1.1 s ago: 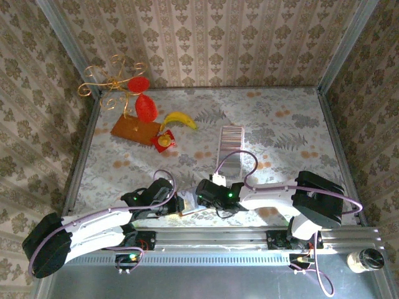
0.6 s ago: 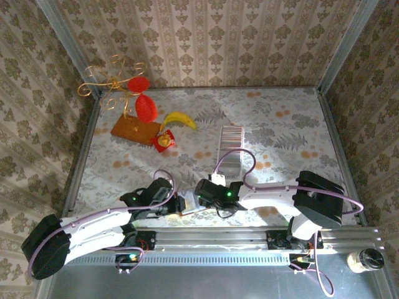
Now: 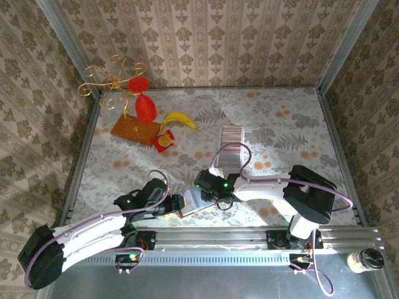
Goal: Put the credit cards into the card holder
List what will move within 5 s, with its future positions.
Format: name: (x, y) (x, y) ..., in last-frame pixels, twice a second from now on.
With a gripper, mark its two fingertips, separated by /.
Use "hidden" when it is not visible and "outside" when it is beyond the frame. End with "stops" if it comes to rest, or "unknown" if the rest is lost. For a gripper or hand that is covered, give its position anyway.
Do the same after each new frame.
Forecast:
brown leather card holder: (192, 202) (191, 202) (190, 202) (190, 204) (190, 205) (192, 205) (198, 204) (204, 204) (205, 204) (204, 205) (208, 205)
robot's left gripper: (173, 206)/(183, 203) (174, 205)/(183, 202) (177, 201)/(180, 200) (178, 198)/(179, 198) (178, 199)/(179, 199) (179, 200)/(180, 200) (191, 199)/(201, 198) (206, 200)/(211, 200) (203, 204)/(203, 204) (190, 207)/(190, 207) (202, 206)/(202, 206)
robot's right gripper: (206, 194)/(213, 194) (204, 195)/(210, 196) (202, 201)/(208, 201) (212, 192)/(222, 193) (212, 198)/(220, 199) (214, 202)/(214, 202) (220, 204)/(220, 204) (224, 202)/(224, 202) stops

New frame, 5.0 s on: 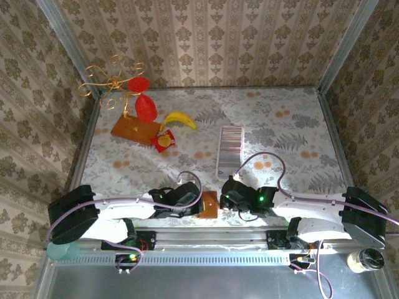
brown leather card holder: (208, 205) (210, 205) (213, 204) (213, 204) (213, 204) (213, 204) (213, 204) (214, 204) (218, 207) stops
robot's left gripper: (202, 206)/(202, 206) (205, 206)/(205, 206) (208, 206)/(208, 206) (208, 206)/(208, 206) (208, 206)/(208, 206) (208, 206)/(208, 206) (208, 206)/(208, 206) (205, 206)/(205, 206) (145, 169)/(165, 162) (103, 164)/(125, 156) (112, 150)/(133, 146)
robot's right gripper: (223, 201)/(223, 201) (217, 202)/(217, 202) (215, 202)/(215, 202) (216, 198)/(216, 198) (217, 199)/(217, 199) (216, 200)/(216, 200) (215, 200)/(215, 200) (216, 203)/(216, 203) (216, 173)/(232, 174) (269, 141)/(289, 143) (266, 143)/(285, 143)

